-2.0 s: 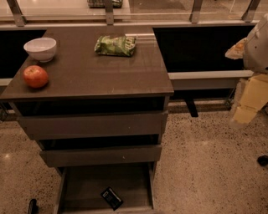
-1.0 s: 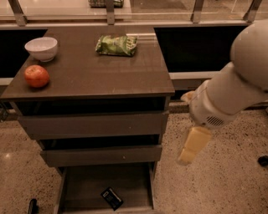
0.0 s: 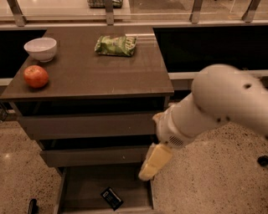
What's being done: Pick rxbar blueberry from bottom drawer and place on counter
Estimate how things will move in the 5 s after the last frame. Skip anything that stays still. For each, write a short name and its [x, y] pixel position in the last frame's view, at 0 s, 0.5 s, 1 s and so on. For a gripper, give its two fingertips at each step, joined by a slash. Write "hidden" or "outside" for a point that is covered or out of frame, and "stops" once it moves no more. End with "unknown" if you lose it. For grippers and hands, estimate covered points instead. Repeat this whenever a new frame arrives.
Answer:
robot gripper: [154, 117]/[143, 178] [138, 136]/[128, 200] [130, 137]/[124, 201] [122, 161]/[124, 212] [119, 176]/[125, 212] [120, 174]/[122, 212] [121, 176]/[119, 212] [121, 174]/[115, 212] [121, 173]/[113, 212] [120, 171]/[114, 212] [118, 168]/[116, 210]

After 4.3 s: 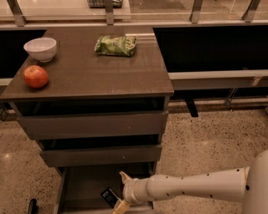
robot gripper: [120, 172]/[114, 212] [118, 169]/[115, 211] [117, 170]/[115, 210] [115, 172]/[113, 210] [113, 173]/[111, 211] [111, 174]/[106, 210] [112, 174]/[104, 209] [113, 174]/[104, 208] [115, 175]/[105, 208] [118, 176]/[108, 208] [119, 177]/[109, 209]

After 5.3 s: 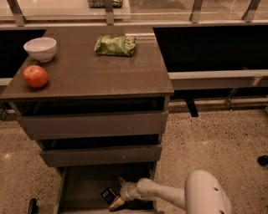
dark blue rxbar snack bar: [112, 199] [111, 193] [112, 191] [109, 193] [104, 192] [102, 190] [103, 187] [105, 181] [102, 177] [95, 168] [90, 152]
robot gripper: [119, 178]/[110, 209] [117, 181]/[110, 201] [113, 185]/[111, 196] [109, 187]/[109, 192] [104, 187]/[104, 189] [103, 185]/[103, 188] [104, 182]/[105, 185] [106, 176]/[107, 179] [103, 173]/[103, 176] [95, 164]/[96, 166] [89, 145]/[90, 149]

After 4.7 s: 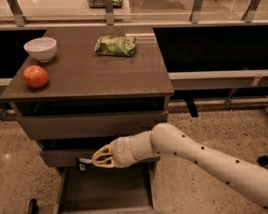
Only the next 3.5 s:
dark blue rxbar snack bar: [92, 164] [88, 145] [96, 120] [109, 93] [122, 71] [135, 62] [139, 63] [139, 64]
robot gripper: [92, 160]/[93, 163] [88, 138]/[89, 142] [95, 112]/[95, 115] [107, 85]/[108, 89] [121, 64]/[122, 68] [135, 55]/[135, 59] [139, 55]/[139, 59] [139, 56]/[139, 60]

